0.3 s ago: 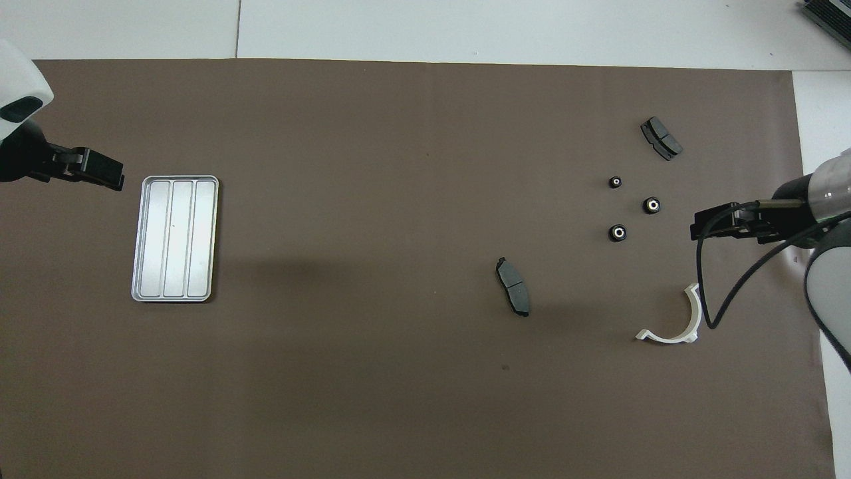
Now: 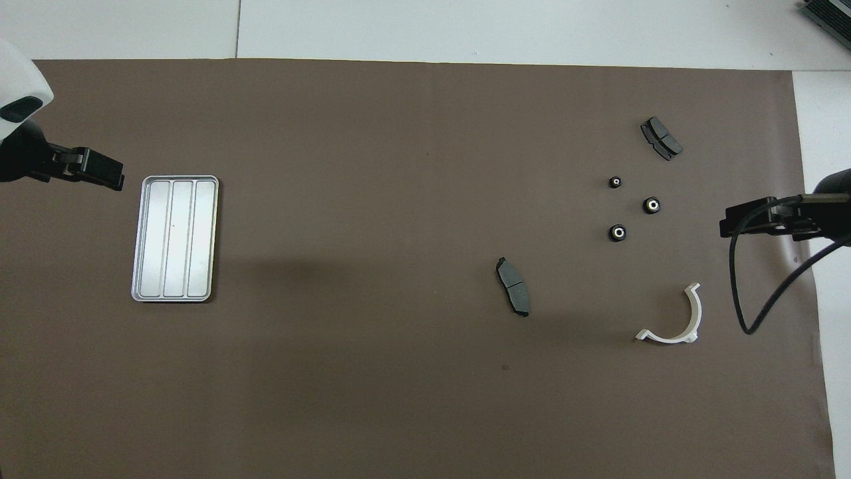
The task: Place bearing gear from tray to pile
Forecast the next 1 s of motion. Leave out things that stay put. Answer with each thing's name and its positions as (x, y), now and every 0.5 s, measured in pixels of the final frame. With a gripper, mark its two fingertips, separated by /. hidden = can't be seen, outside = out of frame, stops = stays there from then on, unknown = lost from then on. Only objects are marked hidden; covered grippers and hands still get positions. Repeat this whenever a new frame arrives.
robot's right gripper: (795, 231)/(727, 227) (824, 237)/(751, 233) (817, 240)/(744, 237)

